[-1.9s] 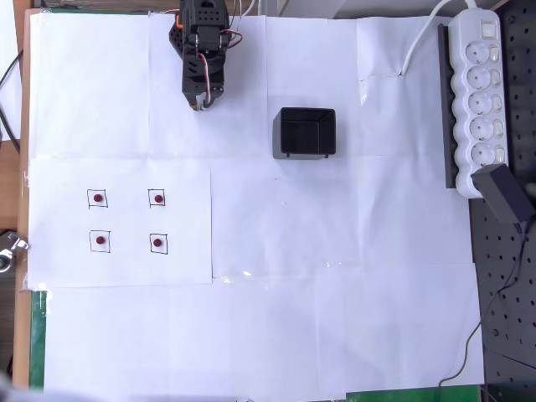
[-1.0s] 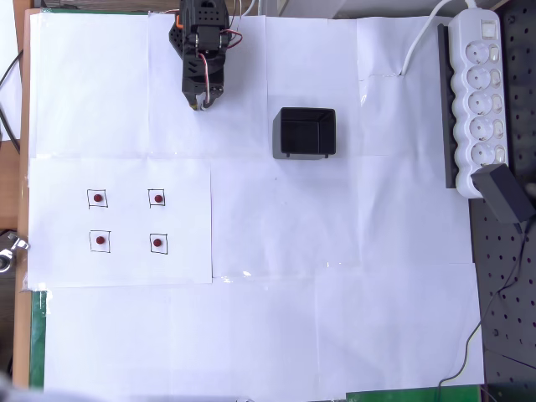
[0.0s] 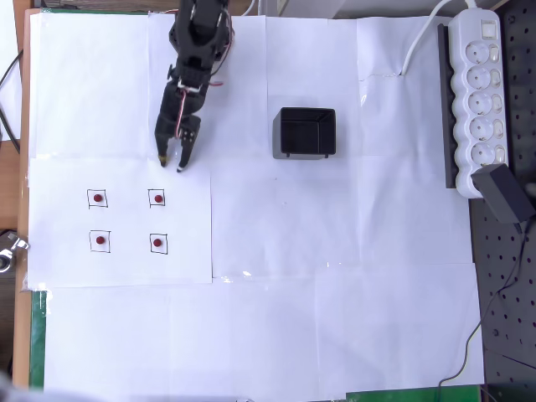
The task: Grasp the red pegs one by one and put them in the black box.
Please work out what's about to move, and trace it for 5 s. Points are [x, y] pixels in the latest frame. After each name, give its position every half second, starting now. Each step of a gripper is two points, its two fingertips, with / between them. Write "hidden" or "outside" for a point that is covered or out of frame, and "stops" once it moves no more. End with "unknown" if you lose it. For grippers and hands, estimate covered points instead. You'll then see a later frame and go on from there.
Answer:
red peg: [158, 199] [158, 199] [158, 199] [202, 170] [245, 142] [263, 135] [274, 132] [285, 130] stops
black robot gripper: [163, 166]/[178, 172] [156, 192]/[171, 197] [152, 199]/[167, 202] [196, 170]/[208, 172] [240, 141]/[250, 142] [228, 146]/[240, 146] [201, 159]/[217, 159] [174, 172]/[195, 172] [156, 199]/[176, 202] [152, 223]/[171, 226] [151, 233]/[170, 237]

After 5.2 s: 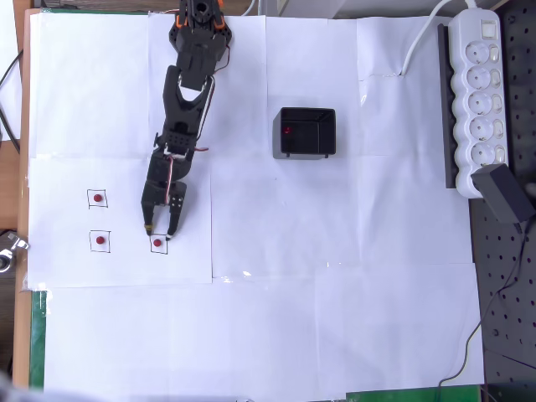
red peg: [157, 243] [157, 243] [157, 243] [197, 209] [301, 126] hidden hidden [292, 131] stops
black robot gripper: [149, 235]/[167, 240] [149, 242]/[165, 245] [150, 243]/[163, 246] [191, 210]/[203, 210] [294, 126]/[306, 124] [298, 141]/[313, 135] [265, 155]/[290, 148] [145, 171]/[177, 176] [115, 177]/[146, 190] [101, 184]/[128, 199] [86, 192]/[111, 209]

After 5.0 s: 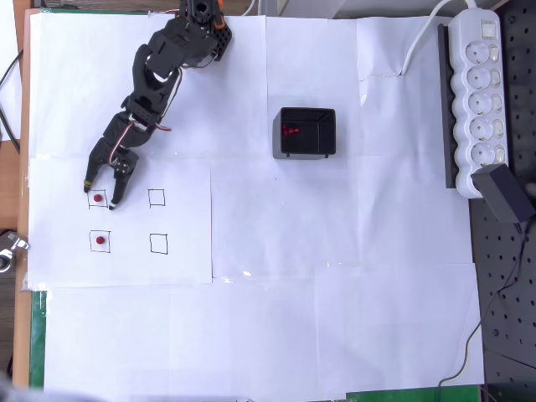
red peg: [98, 198] [101, 196] [103, 194] [142, 182] [286, 140] stops
black robot gripper: [86, 192]/[111, 209] [91, 192]/[111, 205] [96, 192]/[111, 200] [137, 181]/[147, 184] [283, 139]/[294, 137] [275, 140]/[292, 136] [194, 157]/[217, 159] [128, 181]/[151, 188] [103, 209]/[122, 219] [93, 231]/[112, 241] [92, 238]/[109, 247]

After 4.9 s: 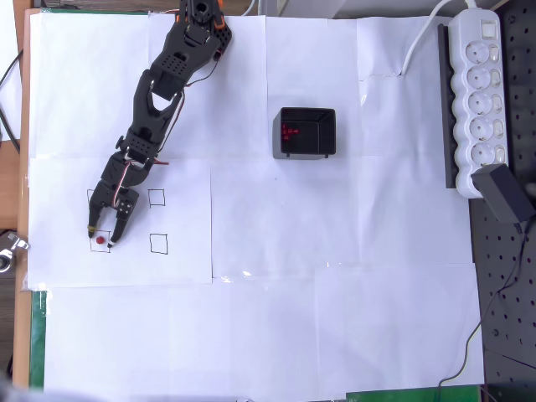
red peg: [100, 240] [104, 242] [115, 219] [256, 151] [305, 121] hidden [288, 134] stops
black robot gripper: [90, 237]/[109, 247] [98, 241]/[109, 246] [110, 217]/[121, 220] [251, 149]/[262, 149] [295, 129]/[308, 125] [273, 138]/[286, 135] [231, 142]/[242, 141] [197, 121]/[205, 120] [194, 113]/[203, 112] stops

